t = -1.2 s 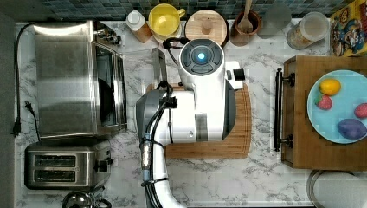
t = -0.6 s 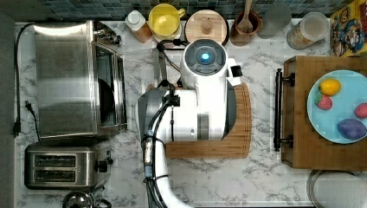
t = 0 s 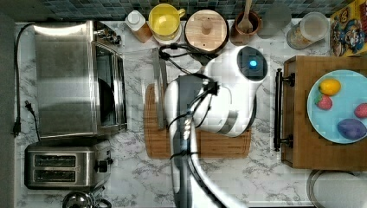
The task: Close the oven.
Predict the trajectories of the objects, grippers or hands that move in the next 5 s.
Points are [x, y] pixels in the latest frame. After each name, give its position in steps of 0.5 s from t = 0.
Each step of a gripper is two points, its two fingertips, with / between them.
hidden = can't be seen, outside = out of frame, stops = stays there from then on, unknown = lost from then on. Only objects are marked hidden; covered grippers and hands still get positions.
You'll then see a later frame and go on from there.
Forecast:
glass toaster oven door: [146, 90] [146, 90] [146, 90] [146, 90] [146, 90] [145, 90] [144, 90] [144, 90] [143, 90] [138, 90] [122, 90]
gripper: [193, 90]/[188, 89] [199, 91]/[195, 90] [187, 90]/[183, 89] [186, 84]/[182, 83] [175, 81]/[172, 80] [169, 87]/[166, 86] [169, 89]/[166, 89] [169, 89]/[165, 89] [165, 88]/[162, 88] [157, 86]/[153, 86] [122, 86]/[117, 87]

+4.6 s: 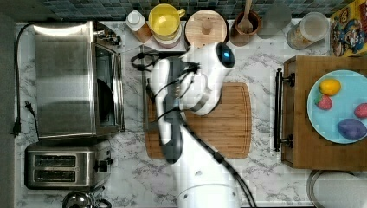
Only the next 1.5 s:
glass toaster oven door: [137, 90] [118, 90] [109, 90] [106, 90]
gripper: [154, 85]/[150, 85] [113, 86]/[108, 87] [93, 75]/[87, 77] [82, 71]/[76, 73]

